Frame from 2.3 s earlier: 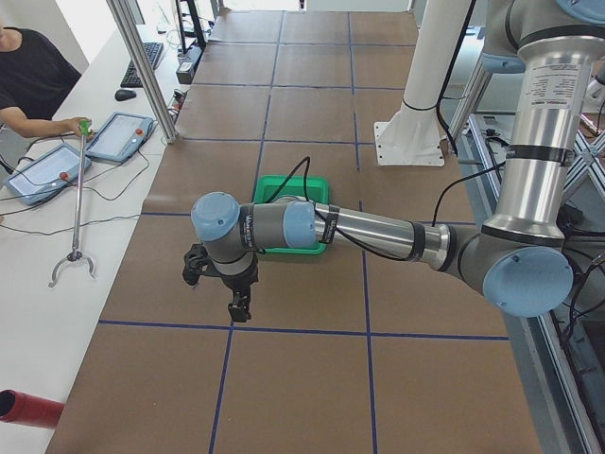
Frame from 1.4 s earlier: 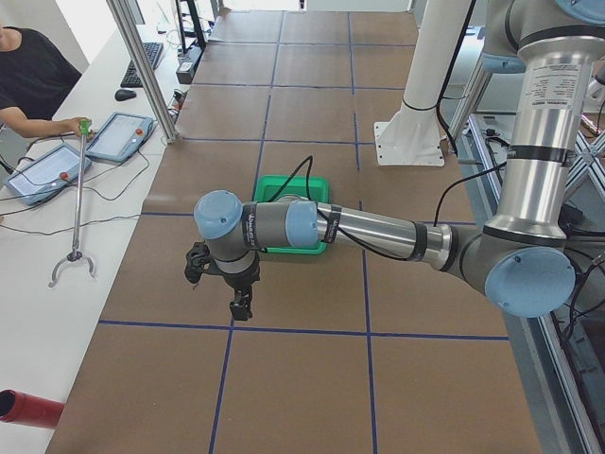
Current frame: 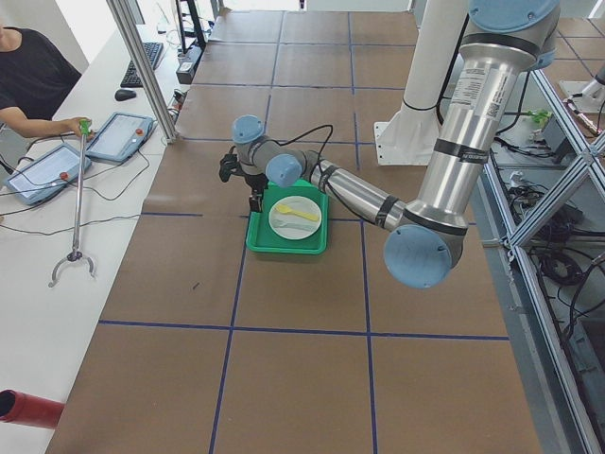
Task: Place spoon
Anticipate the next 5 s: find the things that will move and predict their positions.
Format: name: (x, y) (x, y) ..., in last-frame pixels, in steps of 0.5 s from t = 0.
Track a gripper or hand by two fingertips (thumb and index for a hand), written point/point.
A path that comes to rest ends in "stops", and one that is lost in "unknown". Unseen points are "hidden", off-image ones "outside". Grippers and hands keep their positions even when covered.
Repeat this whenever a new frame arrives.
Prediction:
yellow plastic spoon: (297, 213) (297, 213) (297, 213) (297, 213) (297, 213) (297, 213) (296, 208) (296, 203) (295, 196) (295, 189) (294, 190)
black robot gripper: (254, 212)/(258, 210) (269, 213)/(270, 210) (284, 214)/(281, 210) (289, 215)/(286, 212) (290, 218)/(287, 214) (292, 220)/(288, 216) (294, 214)/(290, 210) (295, 207)/(291, 203) (295, 200)/(292, 196) (295, 193)/(292, 189) (293, 192)/(290, 189)

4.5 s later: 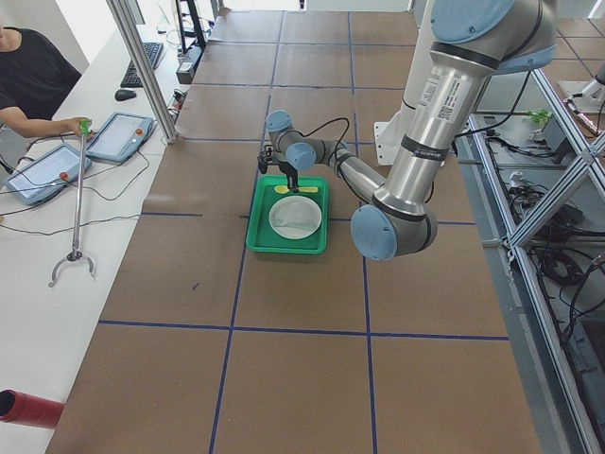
black robot gripper: (295, 193)/(292, 189) (293, 192)/(290, 189) (290, 192)/(288, 188) (288, 191)/(287, 187) (268, 183)/(268, 180) (250, 188)/(250, 185) (245, 250)/(245, 247) (239, 312)/(240, 308) (244, 356)/(245, 352) (267, 368)/(268, 365) (285, 379)/(285, 375)
person's hand: (88, 121)/(91, 131) (88, 121)/(91, 131) (88, 121)/(91, 131) (88, 121)/(91, 131) (88, 121)/(91, 131) (88, 121)/(91, 131) (88, 121)/(91, 131) (89, 120)/(92, 130) (89, 120)/(92, 127) (89, 120)/(94, 119) (88, 120)/(93, 120)

